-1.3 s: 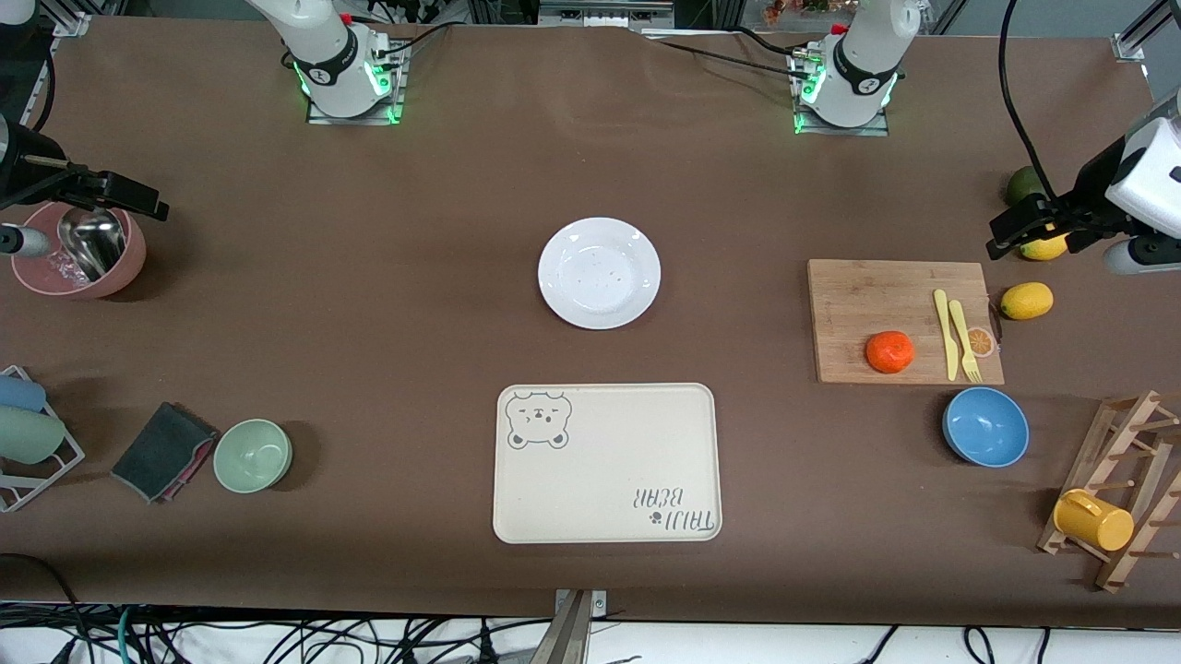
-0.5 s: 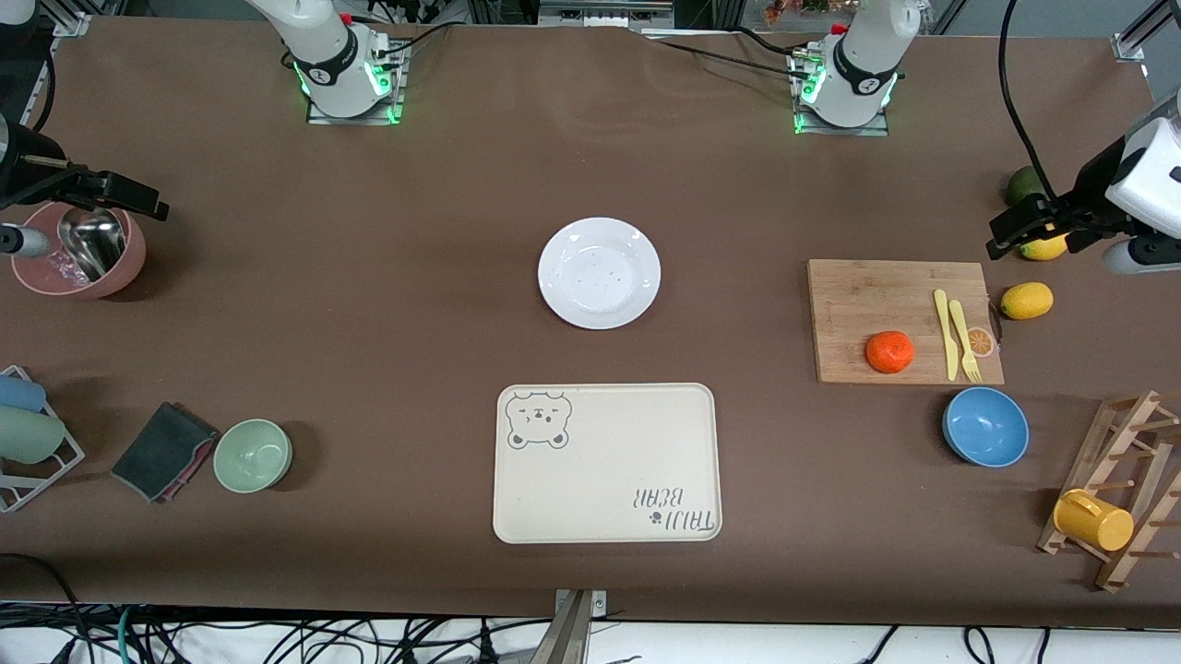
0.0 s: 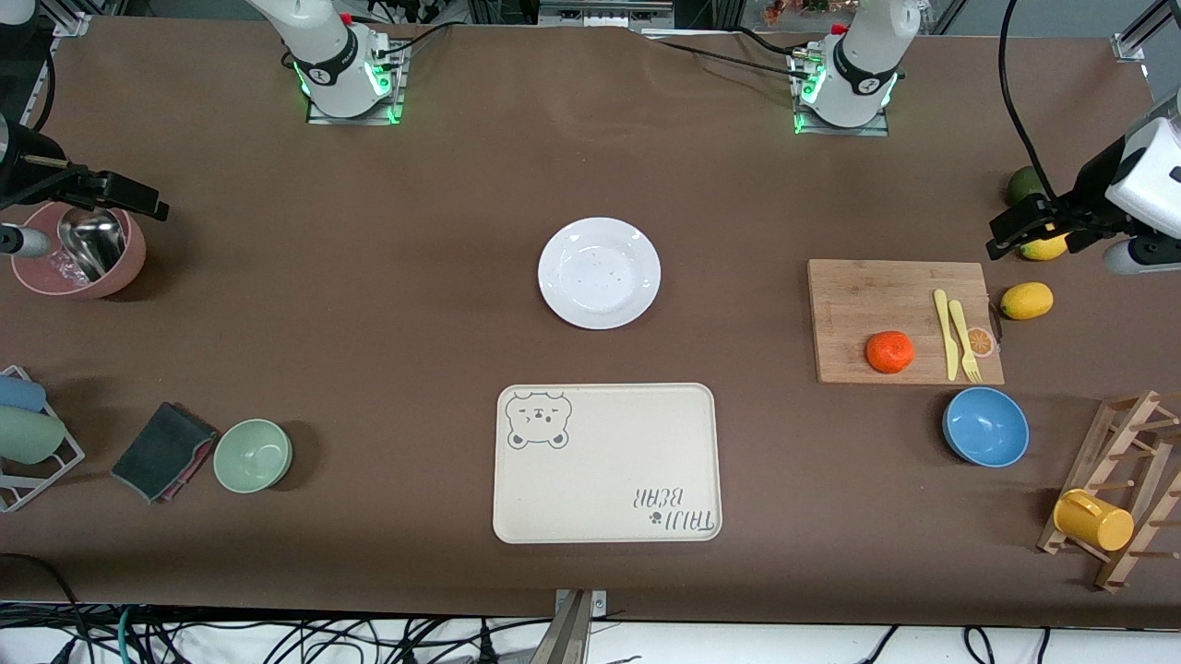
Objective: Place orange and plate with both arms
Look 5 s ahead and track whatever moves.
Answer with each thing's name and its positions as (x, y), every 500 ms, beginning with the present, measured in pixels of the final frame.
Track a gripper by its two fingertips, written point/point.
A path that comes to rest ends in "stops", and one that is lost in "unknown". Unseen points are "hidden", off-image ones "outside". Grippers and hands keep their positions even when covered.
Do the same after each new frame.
robot's left gripper: (992, 252)/(1065, 246) (992, 252)/(1065, 246) (992, 252)/(1065, 246) (992, 252)/(1065, 246) (992, 252)/(1065, 246) (983, 253)/(1053, 247) (968, 280)/(1035, 274) (926, 327)/(984, 321) (900, 337)/(953, 331) (877, 348)/(926, 343) (873, 345)/(920, 339)

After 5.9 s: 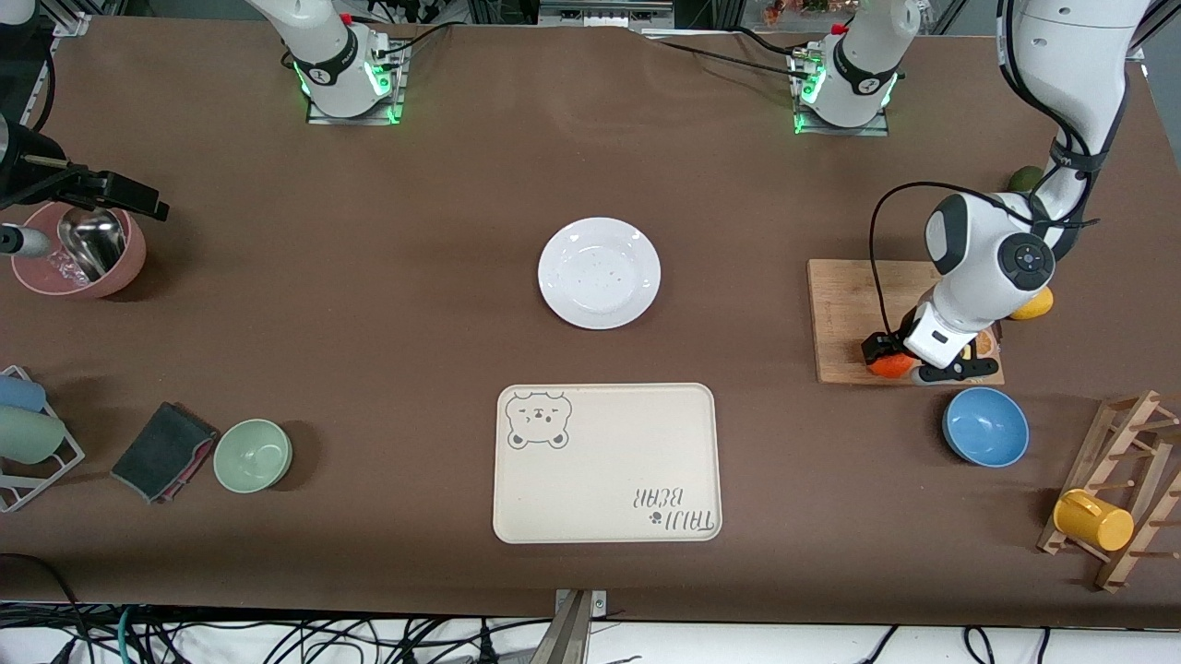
orange: (893, 358) (812, 349) (687, 295) (618, 261) (595, 257) (596, 266) stops
robot's left gripper: (869, 359)/(906, 355) (796, 349)/(836, 351) (667, 294)/(707, 297) (581, 247)/(619, 251) (576, 258)/(613, 260) (575, 265)/(620, 267) (585, 284)/(634, 284) (688, 327)/(738, 316) (865, 263)/(923, 251) (936, 219)/(1003, 201) (927, 232)/(993, 213)
robot's right gripper: (97, 204)/(162, 213) (96, 204)/(162, 213) (96, 204)/(161, 213) (96, 204)/(161, 213) (96, 204)/(162, 213) (96, 204)/(162, 213) (96, 204)/(162, 213) (149, 218)/(207, 224) (288, 249)/(336, 248) (405, 263)/(443, 265) (480, 250)/(513, 252)

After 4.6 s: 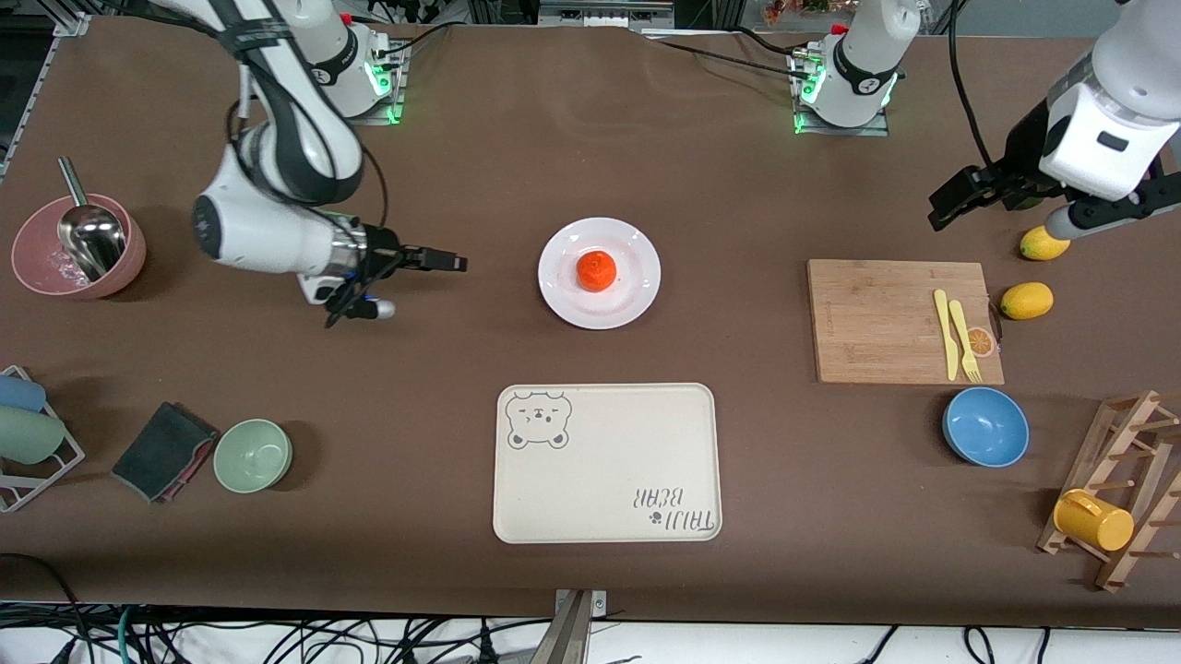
orange: (596, 271) (596, 271) (599, 272) (601, 272) (603, 277) (605, 305) (600, 378) (600, 432) (607, 438) stops
white plate: (600, 273) (600, 273) (603, 274) (605, 274) (607, 278) (607, 307) (602, 380) (601, 433) (606, 440) stops
robot's left gripper: (935, 223)/(1001, 204) (928, 232)/(994, 213) (934, 242)/(999, 223) (948, 246)/(1011, 225) stops
robot's right gripper: (428, 262)/(464, 265) (490, 252)/(521, 254) (522, 258)/(549, 261) (545, 268)/(569, 270) (558, 273)/(561, 272) (553, 293)/(555, 293) (541, 350)/(542, 349) (549, 414)/(549, 414) (559, 416)/(561, 417) (535, 424)/(556, 424) (505, 421)/(533, 413)

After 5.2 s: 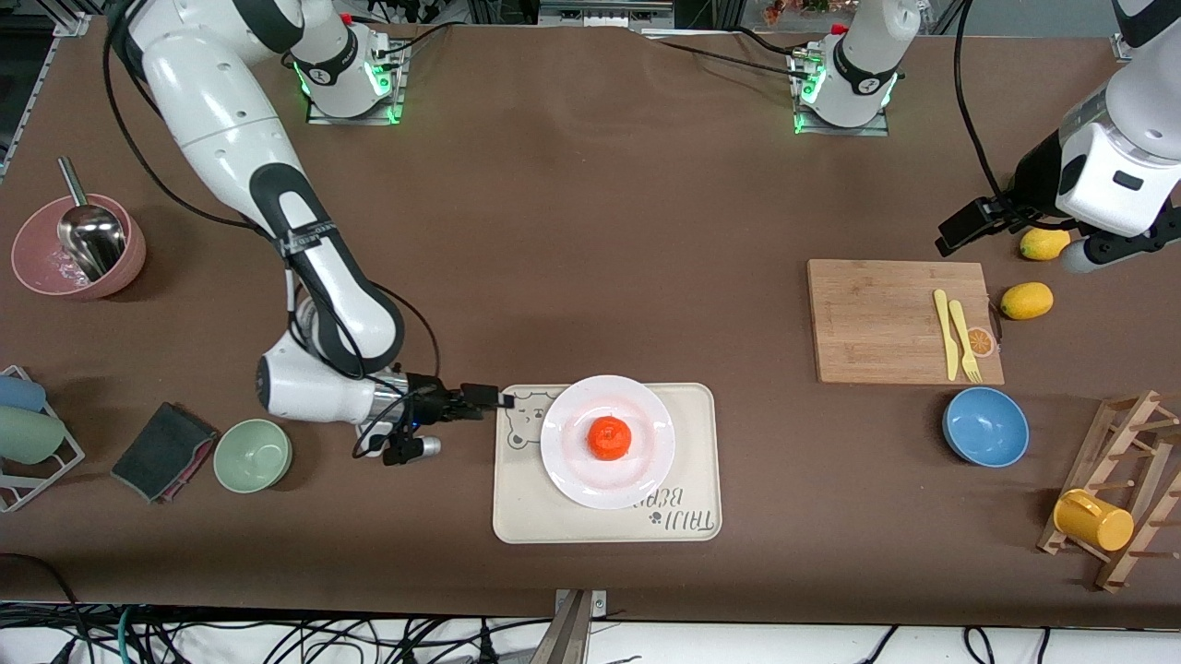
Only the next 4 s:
robot's right gripper: (484, 413)/(513, 402) (369, 365)/(410, 348) (250, 313)/(302, 301) (215, 254)/(272, 248) (195, 196)/(256, 201) (166, 161)/(233, 170) (126, 167)/(195, 179) (114, 173)/(183, 187) (114, 173)/(181, 188)

